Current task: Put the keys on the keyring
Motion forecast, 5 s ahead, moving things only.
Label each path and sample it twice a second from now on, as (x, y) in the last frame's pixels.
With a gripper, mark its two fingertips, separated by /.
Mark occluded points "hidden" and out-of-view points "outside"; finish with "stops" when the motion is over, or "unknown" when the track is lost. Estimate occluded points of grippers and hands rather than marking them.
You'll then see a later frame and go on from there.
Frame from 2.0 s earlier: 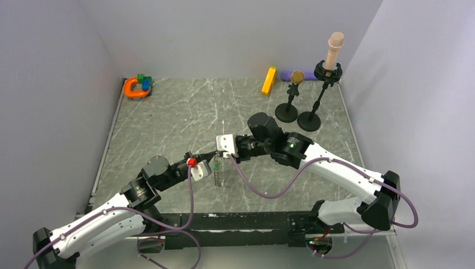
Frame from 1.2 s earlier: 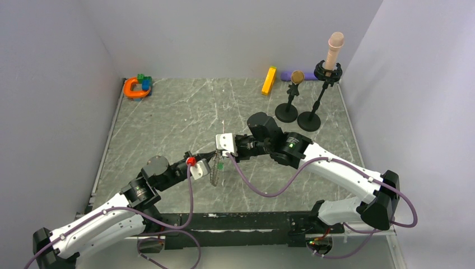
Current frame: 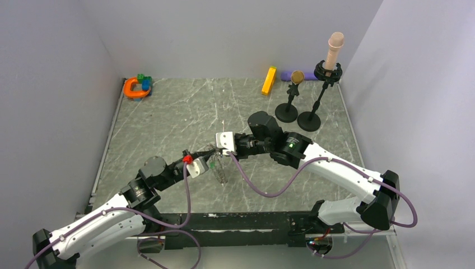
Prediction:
large metal keyring with green tag: (217, 164) (218, 163) (217, 166) (214, 165) (214, 168) (212, 169) stops
robot's left gripper: (216, 149)/(216, 149) (216, 149)/(216, 149) (215, 149)/(215, 149) (214, 150)/(214, 150) (215, 156)/(215, 156) (211, 155)/(211, 155) (207, 155)/(207, 155) stops
robot's right gripper: (219, 150)/(219, 150) (219, 151)/(219, 151) (220, 151)/(220, 151) (226, 145)/(226, 145) (241, 156)/(241, 156) (247, 161)/(247, 161) (241, 162)/(241, 162) (235, 160)/(235, 160) (235, 162)/(235, 162) (235, 165)/(236, 159) (236, 152)/(235, 144)

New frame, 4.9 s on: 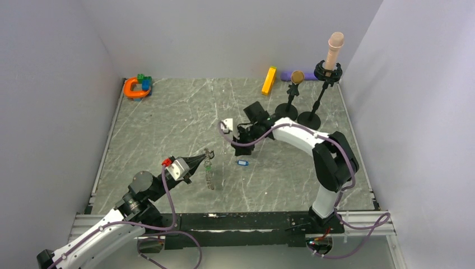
robot's right gripper: (236, 155)/(235, 147) (224, 150)/(219, 139) (210, 154)/(208, 146) (209, 156)/(207, 151) (206, 155)/(205, 154) (207, 156)/(207, 156) (211, 153)/(211, 153) (213, 156)/(213, 156) (212, 157)/(212, 157) (212, 157)/(212, 157) (214, 161)/(210, 150)

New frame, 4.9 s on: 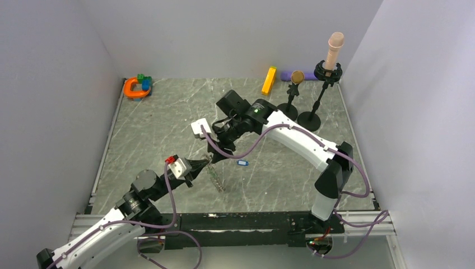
large metal keyring with green tag: (214, 173) (212, 170) (212, 171) (214, 176) (214, 183) (216, 181) (215, 185) (215, 185) (215, 186) (216, 187) (214, 183)
robot's left gripper: (208, 160)/(208, 160) (207, 161)/(207, 161) (208, 163)/(208, 163) (209, 166)/(209, 166) (212, 171)/(212, 171) stops
robot's right gripper: (213, 162)/(209, 152) (227, 153)/(224, 142) (235, 166)/(230, 154) (237, 168)/(231, 152) (238, 171)/(232, 155) (238, 171)/(233, 154) (238, 172)/(233, 155) (238, 172)/(233, 154) (234, 177)/(229, 164) (231, 177)/(227, 168) (230, 173)/(227, 164)

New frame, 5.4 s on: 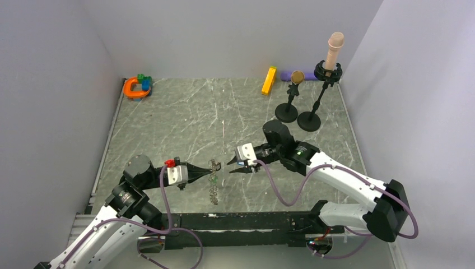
large metal keyring with green tag: (214, 182) (209, 178) stops
robot's left gripper: (212, 170)/(212, 170) (208, 166)/(208, 166) (204, 166)/(204, 166) stops
robot's right gripper: (229, 171)/(227, 165) (245, 167)/(244, 159) (246, 174)/(244, 165) (239, 166)/(238, 158) (238, 166)/(237, 160) (237, 164)/(236, 160) stops

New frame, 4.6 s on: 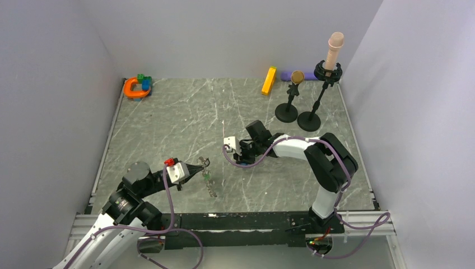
large metal keyring with green tag: (207, 177) (207, 177) (206, 177) (206, 178) (206, 178) (207, 178) (206, 178) (207, 174) (212, 171) (217, 169) (217, 168)
key with blue tag: (243, 163) (243, 163) (243, 163) (243, 163) (243, 163) (242, 163) (239, 162) (230, 142) (228, 151) (226, 160) (224, 158)
robot's left gripper: (203, 167)/(203, 167) (203, 167)/(203, 167) (204, 167)/(204, 167) (204, 167)/(204, 167) (204, 167)/(204, 167) (204, 167)/(204, 167) (204, 167)/(204, 167) (206, 162)/(206, 162) (214, 155)/(214, 155) stops
robot's right gripper: (236, 163)/(236, 160) (236, 162)/(236, 161) (237, 162)/(236, 160) (237, 161)/(237, 160) (237, 161)/(237, 161) (237, 162)/(237, 162) (235, 160)/(235, 160) (231, 136)/(231, 136) (230, 147)/(230, 147) (225, 155)/(225, 155) (224, 152)/(224, 152)

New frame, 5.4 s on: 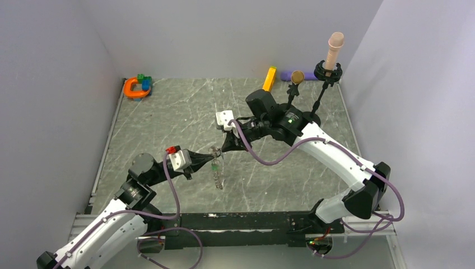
key with blue tag: (223, 156) (220, 154) (216, 156) (214, 154) (211, 153) stops
robot's left gripper: (213, 156)/(213, 156) (210, 152)/(210, 152) (208, 152)/(208, 152) (205, 151)/(205, 151) stops
robot's right gripper: (222, 150)/(222, 150) (219, 148)/(219, 148) (216, 151)/(216, 151) (213, 148)/(213, 148) (210, 145)/(210, 145) stops

